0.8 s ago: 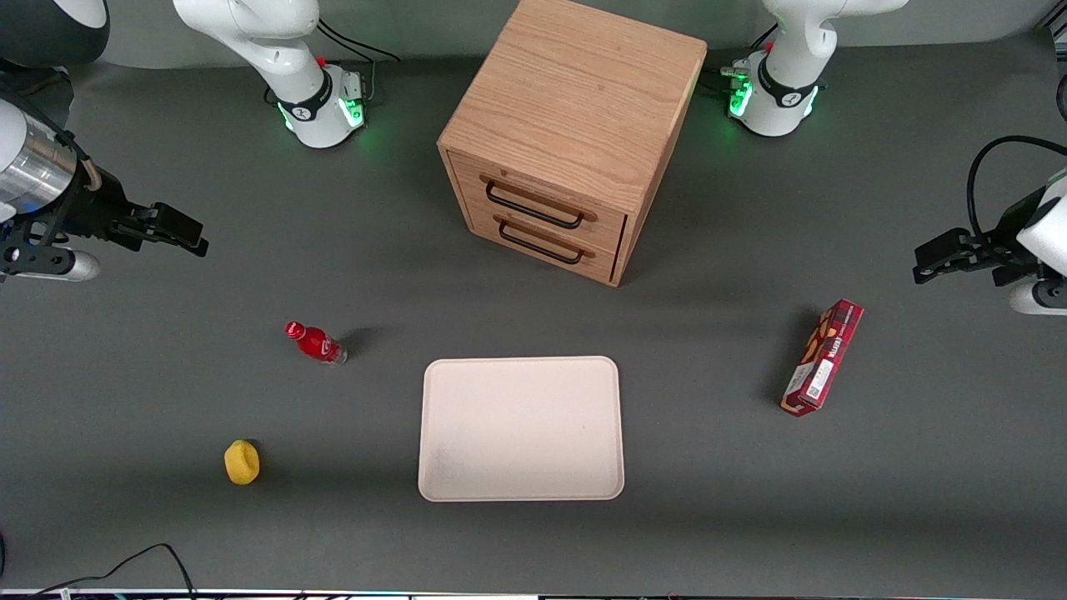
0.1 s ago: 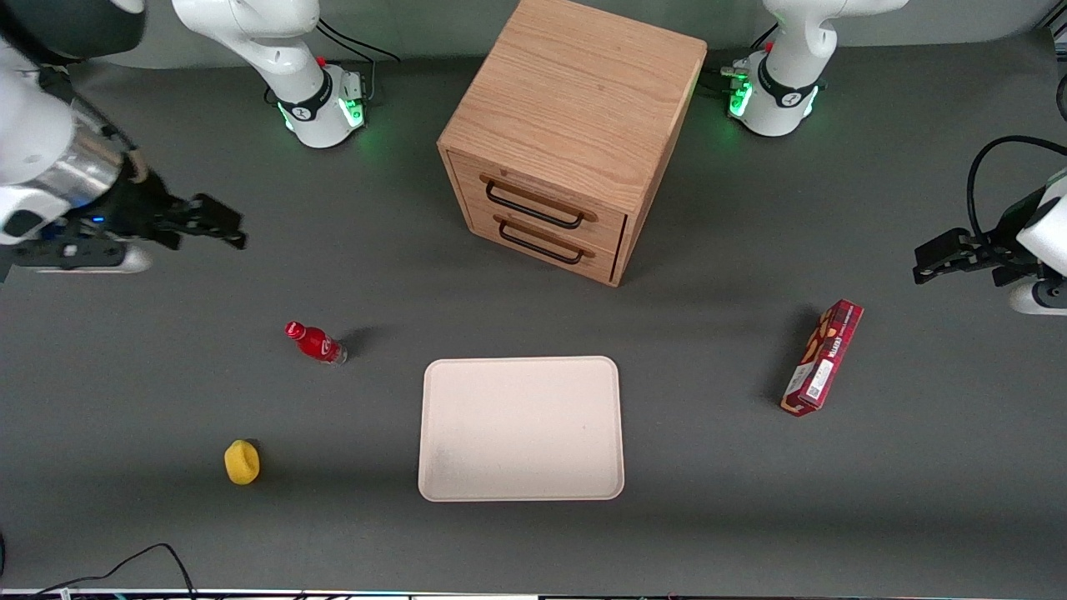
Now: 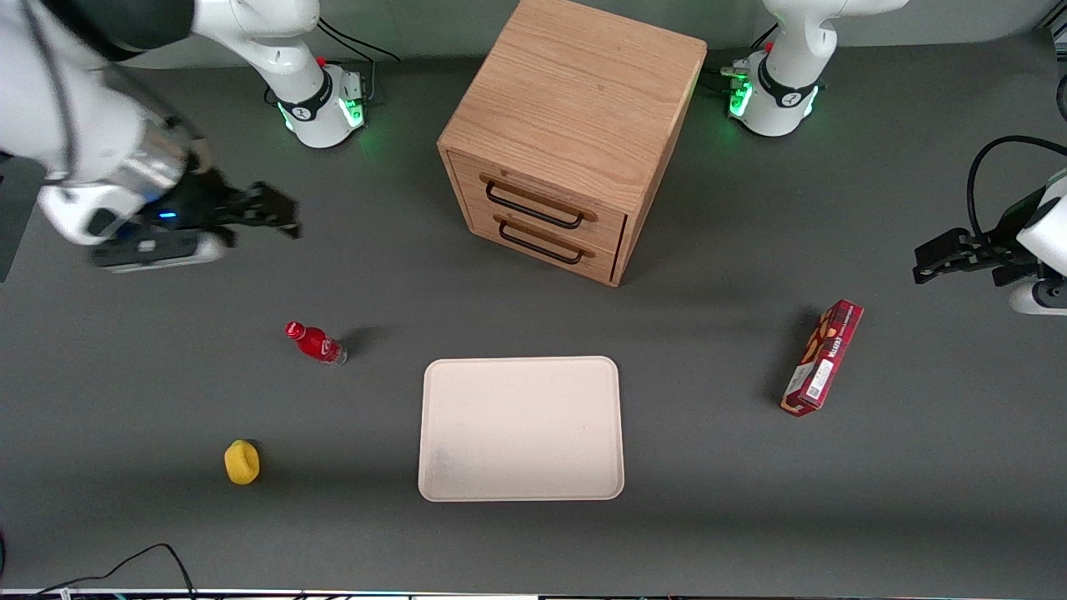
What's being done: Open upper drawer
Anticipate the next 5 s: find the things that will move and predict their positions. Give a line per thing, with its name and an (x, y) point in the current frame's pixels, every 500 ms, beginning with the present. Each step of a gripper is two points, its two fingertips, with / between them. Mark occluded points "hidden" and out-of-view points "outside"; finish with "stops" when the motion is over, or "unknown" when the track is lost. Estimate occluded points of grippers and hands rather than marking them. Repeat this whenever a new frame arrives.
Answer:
upper wooden drawer with black handle: (565, 138) (565, 138) (565, 138) (565, 138) (565, 138) (553, 165) (539, 196) (522, 233) (511, 255) stops
gripper: (238, 241)/(297, 233) (426, 250)/(473, 209) (502, 266)/(529, 218) (519, 251)/(541, 202) (518, 263)/(537, 215) (501, 293)/(519, 244) (469, 327)/(493, 279) (441, 364)/(469, 315) (422, 382)/(452, 334) (411, 392)/(442, 343) (343, 384)/(392, 343)

